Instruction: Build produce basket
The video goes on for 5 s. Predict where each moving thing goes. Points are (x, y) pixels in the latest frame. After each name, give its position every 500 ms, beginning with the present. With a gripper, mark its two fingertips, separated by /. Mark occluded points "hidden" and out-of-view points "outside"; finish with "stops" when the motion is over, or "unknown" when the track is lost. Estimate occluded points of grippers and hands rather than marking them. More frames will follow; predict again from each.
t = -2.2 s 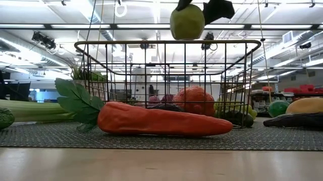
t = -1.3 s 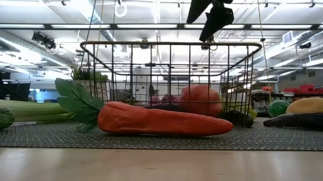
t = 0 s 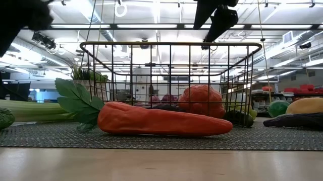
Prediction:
celery bunch: (33, 111) (33, 111) (33, 111) (33, 112) (33, 113) (38, 104) (44, 62) (92, 17) (110, 2) (143, 19) (164, 51)
robot's left gripper: outside outside outside outside outside outside (4, 51)/(10, 49) (86, 3)/outside outside (150, 15)/(152, 10) (148, 39)/(154, 26)
robot's right gripper: (197, 29)/(209, 44) (200, 27)/(213, 43) (203, 25)/(217, 42) (210, 21)/(224, 41) (212, 19)/(226, 40) (216, 15)/(229, 36) outside/(222, 10) outside/(238, 7) outside/(249, 3) outside/(254, 0) outside

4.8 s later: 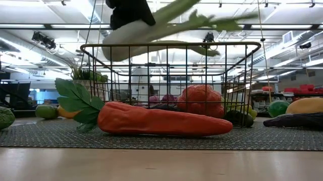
celery bunch: (167, 32) (160, 80) stops
green cucumber: (1, 118) (1, 118) (1, 118) (1, 118) (1, 118) (1, 118) (1, 118) (1, 117) (2, 116) (6, 116) (26, 75)
dark green zucchini: (237, 119) (244, 119) stops
robot's left gripper: (149, 35)/(154, 25) (152, 43)/(159, 29) (149, 41)/(159, 25) (104, 13)/outside outside outside/(3, 34) outside/(2, 78) outside outside outside outside
robot's right gripper: outside outside outside outside outside/(250, 5) outside/(246, 7) outside/(255, 0) outside outside outside outside

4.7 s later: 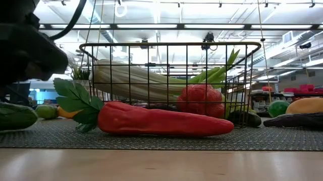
green cucumber: (8, 116) (39, 48) (95, 3) (129, 7) (144, 86) hidden hidden hidden hidden hidden hidden
robot's left gripper: outside outside (96, 3)/outside (132, 19)/(135, 10) (131, 38)/(137, 24) (129, 19)/outside outside outside outside outside outside
robot's right gripper: outside outside/(256, 0) outside/(256, 2) outside outside outside outside (316, 3)/(322, 24) outside outside outside

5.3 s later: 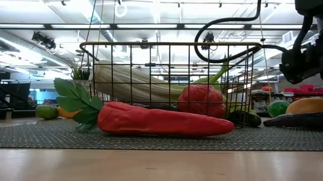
long purple eggplant: (305, 121) (310, 89) (277, 4) (221, 5) (200, 45) (201, 71) stops
yellow mango: (311, 113) (311, 113) (311, 113) (311, 113) (311, 113) (311, 113) (311, 113) (311, 113) (311, 113) (311, 113) (305, 101)
robot's right gripper: outside outside (279, 2)/(285, 13) outside/(203, 6) (207, 15)/(217, 32) (245, 12)/(258, 32) (292, 32)/(302, 44) (316, 69)/outside (312, 101)/outside (299, 114)/(317, 119) (310, 116)/(321, 120)

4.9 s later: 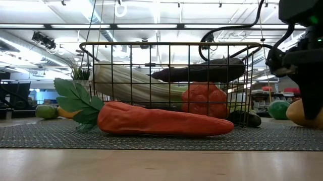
long purple eggplant: (202, 71) (202, 71) (202, 71) (202, 71) (188, 79) (173, 86) stops
yellow mango: (311, 113) (282, 57) (249, 6) (213, 47) (196, 79) stops
bumpy orange fruit: (204, 103) (204, 103) (204, 103) (204, 103) (199, 105) stops
robot's right gripper: (310, 118)/(322, 121) (296, 71)/(304, 80) (241, 0)/(249, 22) (200, 6)/(209, 27) outside/(197, 13) outside outside outside/(185, 12) (160, 78)/(174, 82) (141, 82)/(166, 83) (139, 93)/(166, 89)

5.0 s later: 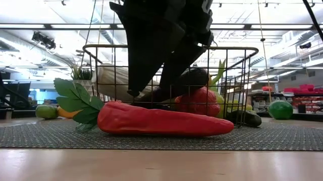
celery bunch: (157, 86) (157, 86) (157, 86) (157, 86) (157, 86) (157, 86) (155, 86) (152, 86) (148, 85) stops
long purple eggplant: (172, 88) (171, 87) (159, 92) (158, 92) (157, 92) (154, 93) (149, 93) (142, 94) (136, 95) (132, 95) (132, 95)
yellow mango: (195, 81) (195, 81) (195, 81) (195, 81) (195, 81) (195, 81) (194, 80) hidden hidden (188, 76) (188, 76)
carrot with leaves: (149, 118) (149, 118) (149, 118) (149, 118) (149, 118) (147, 118) (141, 118) (127, 110) (109, 90) (88, 50) (73, 9)
wire basket: (170, 85) (170, 85) (170, 85) (170, 85) (170, 85) (169, 85) (166, 85) (162, 83) (159, 82) stops
bumpy orange fruit: (197, 104) (196, 104) (196, 104) (196, 104) (196, 104) (195, 104) (193, 104) (190, 104) (188, 103) stops
green grapes: (235, 111) (235, 111) (235, 111) (235, 111) (235, 111) (237, 111) (240, 111) (244, 111) (247, 111) stops
gray woven placemat: (161, 134) (161, 134) (161, 134) (161, 134) (161, 134) (161, 134) (160, 136) (159, 139) (159, 143) stops
robot's right gripper: (139, 93)/(166, 89) (136, 50)/(166, 61) (163, 48)/(206, 67) (181, 98)/(222, 92) (152, 115)/(196, 109) (143, 133)/(185, 124) (132, 146)/(179, 139) (125, 139)/(164, 138) (111, 110)/(131, 113) (87, 59)/(105, 67) outside

